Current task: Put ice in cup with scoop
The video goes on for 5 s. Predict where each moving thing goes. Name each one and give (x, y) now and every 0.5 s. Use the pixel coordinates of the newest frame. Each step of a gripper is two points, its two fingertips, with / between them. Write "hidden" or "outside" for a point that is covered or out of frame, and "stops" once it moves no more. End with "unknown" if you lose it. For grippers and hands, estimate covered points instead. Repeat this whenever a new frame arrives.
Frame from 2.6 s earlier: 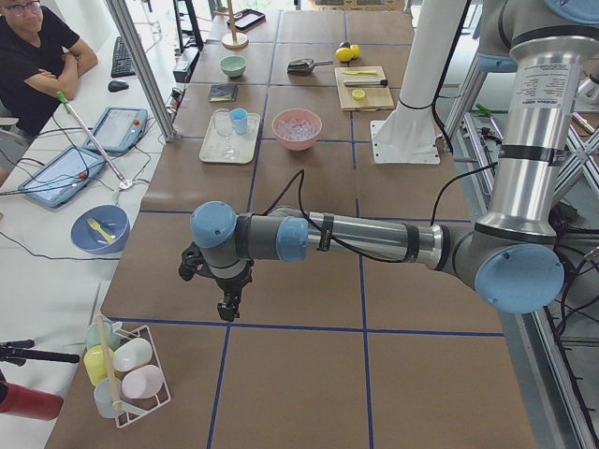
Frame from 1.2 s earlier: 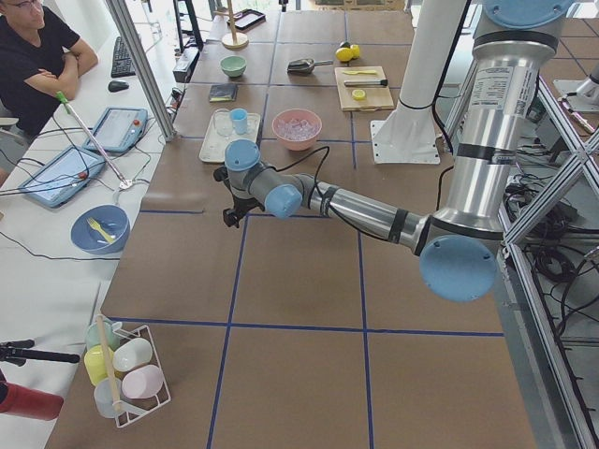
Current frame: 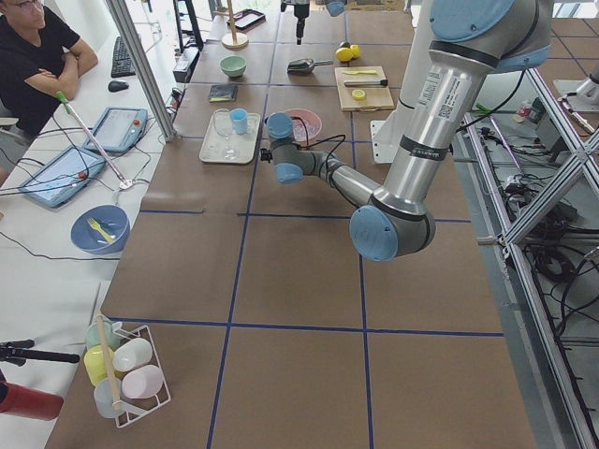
metal scoop: (305, 65) (305, 65) (305, 65) (305, 65) (304, 63) (302, 60) (296, 52) (286, 41) (276, 30) (275, 38) (275, 46)
robot's right gripper: (301, 45)/(303, 38) (313, 55)/(315, 47) (320, 64)/(321, 55) (323, 68)/(324, 59) (325, 70)/(325, 63) (325, 68)/(325, 66) (312, 52)/(312, 50) (296, 34)/(293, 32) (292, 34)/(290, 32) (294, 39)/(291, 36) (290, 42)/(287, 40)

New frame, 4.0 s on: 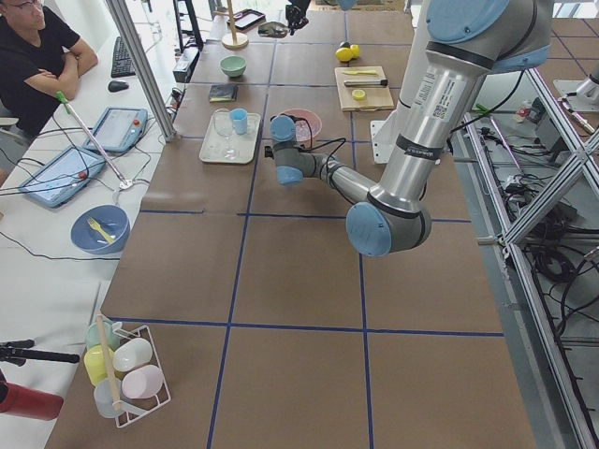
metal scoop: (276, 30) (275, 38) (275, 46) (276, 54) (281, 63) (285, 72) (290, 79) (295, 84) (298, 91) (299, 97) (301, 103)
robot's left gripper: (274, 157)/(296, 156) (274, 157)/(296, 156) (274, 161)/(296, 160) (274, 161)/(296, 160) (279, 160)/(301, 159) (284, 158)/(305, 157) stops
robot's right gripper: (292, 34)/(289, 32) (294, 39)/(291, 36) (290, 42)/(287, 40) (292, 46)/(289, 43) (296, 47)/(292, 45) (297, 54)/(293, 53) (300, 56)/(296, 55) (304, 60)/(299, 59) (305, 62)/(301, 62) (305, 65)/(300, 64) (304, 69)/(299, 68)

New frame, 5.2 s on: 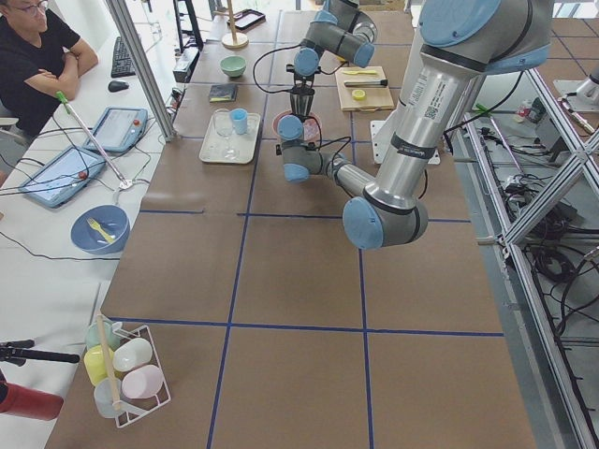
robot's right gripper: (306, 71)/(301, 70) (308, 74)/(303, 73) (307, 76)/(302, 76) (306, 75)/(301, 75) (305, 76)/(300, 75) (303, 81)/(299, 81) (302, 85)/(297, 85) (302, 88)/(298, 87) (301, 92)/(297, 92) (302, 96)/(297, 95) (302, 98)/(297, 98)

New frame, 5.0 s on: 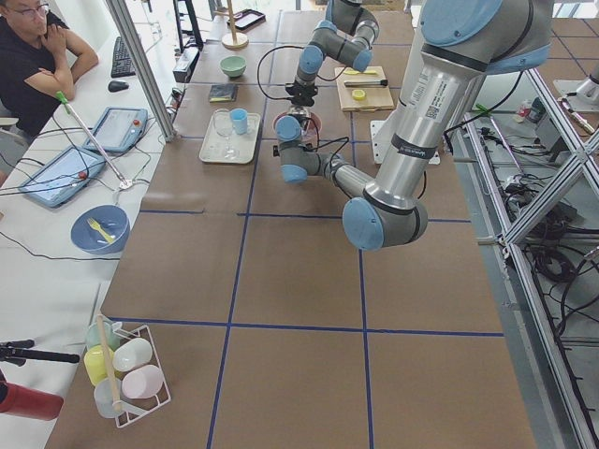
metal scoop: (299, 117) (299, 118) (300, 119) (300, 114) (296, 106) (279, 85) (261, 63) (244, 64) (240, 68) (238, 73) (237, 78)
robot's left gripper: (283, 156)/(305, 155) (283, 156)/(304, 155) (282, 156)/(304, 155) (281, 156)/(303, 155) (281, 156)/(303, 155) (276, 156)/(298, 155) (257, 160)/(280, 158) (239, 170)/(263, 166) (228, 177)/(254, 172) (224, 173)/(250, 168) (224, 170)/(250, 165)
robot's right gripper: (302, 98)/(297, 98) (303, 101)/(298, 100) (304, 107)/(299, 106) (304, 109)/(299, 108) (302, 104)/(297, 103) (293, 89)/(289, 88) (277, 65)/(273, 63) (264, 64)/(261, 62) (257, 66)/(254, 63) (259, 64)/(255, 61) (260, 59)/(257, 57)

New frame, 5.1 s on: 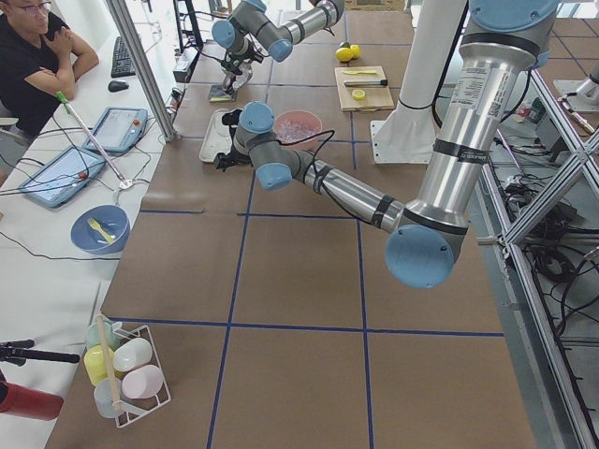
metal scoop: (237, 79) (244, 86) (245, 84) (244, 81) (243, 78) (239, 57) (251, 49) (268, 45) (286, 41) (294, 47) (300, 55)
robot's left gripper: (224, 169)/(250, 165) (224, 163)/(251, 160) (225, 163)/(251, 159) (225, 164)/(251, 160) (225, 162)/(251, 159) (223, 169)/(249, 164) (223, 183)/(249, 176) (219, 222)/(242, 207) (223, 251)/(244, 232) stops
robot's right gripper: (261, 59)/(257, 56) (267, 59)/(263, 57) (267, 57)/(263, 55) (267, 55)/(262, 53) (265, 52)/(261, 50) (264, 43)/(261, 40) (275, 38)/(272, 35) (294, 37)/(293, 34) (308, 46)/(307, 44) (320, 57)/(320, 54) (325, 62)/(324, 60)

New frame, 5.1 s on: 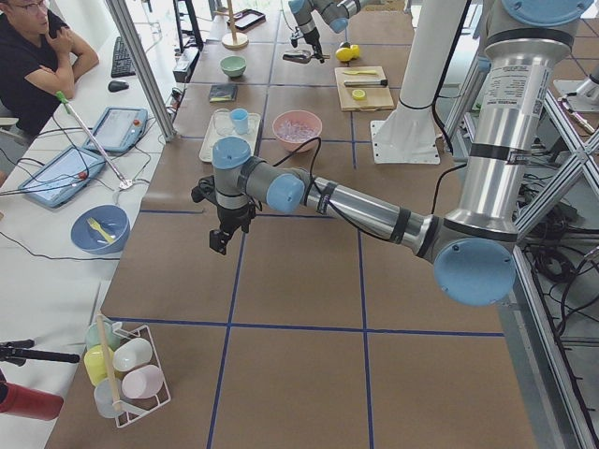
robot's left gripper: (223, 252)/(244, 233) (222, 250)/(243, 231) (222, 251)/(243, 232) (226, 262)/(245, 241) (228, 288)/(247, 261) (252, 318)/(266, 286) (257, 323)/(270, 291) (251, 329)/(265, 297) stops
robot's right gripper: (324, 62)/(324, 60) (322, 64)/(322, 59) (307, 52)/(308, 42) (290, 29)/(289, 20) (292, 16)/(291, 8) (292, 9)/(290, 2) (291, 8)/(289, 0) (291, 5)/outside (293, 5)/outside (294, 5)/outside (299, 6)/(299, 0)

